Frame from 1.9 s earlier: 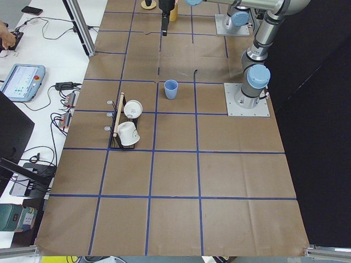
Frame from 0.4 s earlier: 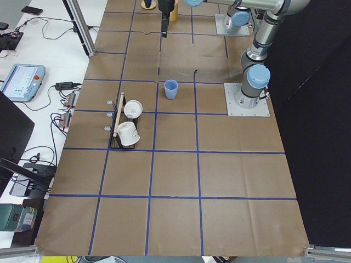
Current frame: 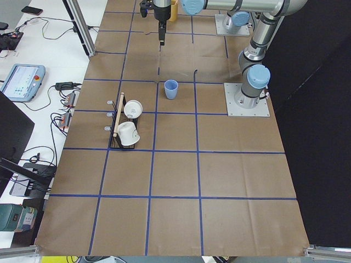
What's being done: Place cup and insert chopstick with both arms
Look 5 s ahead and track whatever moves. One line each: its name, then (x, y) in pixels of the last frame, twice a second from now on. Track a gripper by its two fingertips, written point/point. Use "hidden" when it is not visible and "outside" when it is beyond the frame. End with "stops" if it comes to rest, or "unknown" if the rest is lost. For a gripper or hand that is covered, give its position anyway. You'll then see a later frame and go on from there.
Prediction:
light blue cup: (171, 89) (171, 89) (171, 89) (171, 89) (169, 83) (166, 75) (163, 67) (161, 61) (159, 55) (157, 49) (157, 49)
robot's left gripper: (162, 52)/(163, 40) (164, 76)/(166, 64) (169, 93)/(170, 81) (171, 96)/(172, 85) (171, 93)/(171, 91) (167, 83)/(167, 82) (163, 64)/(163, 63) (162, 52)/(161, 51) (160, 51)/(160, 50) (161, 49)/(157, 41) (157, 39)/(155, 29)

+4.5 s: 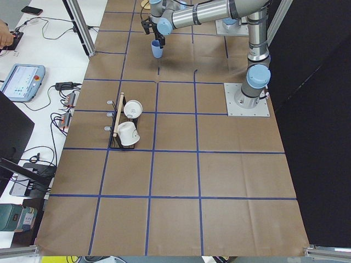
pink chopstick: hidden hidden hidden hidden hidden hidden (163, 18) (162, 28) (162, 33) (163, 37) (163, 40)
robot's left gripper: (161, 48)/(157, 41) (157, 38)/(155, 28) (156, 29)/(157, 18) (160, 33)/(162, 21) (164, 36)/(165, 25) (164, 36)/(165, 25) (165, 36)/(167, 25) stops
robot's right gripper: outside outside outside outside outside outside outside (176, 9)/(177, 8) (173, 17)/(173, 17) (172, 24)/(172, 23) (170, 28)/(170, 27)

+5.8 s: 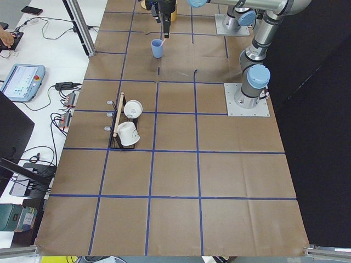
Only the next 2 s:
robot's right gripper: (160, 23)/(163, 18) (162, 5)/outside outside outside outside

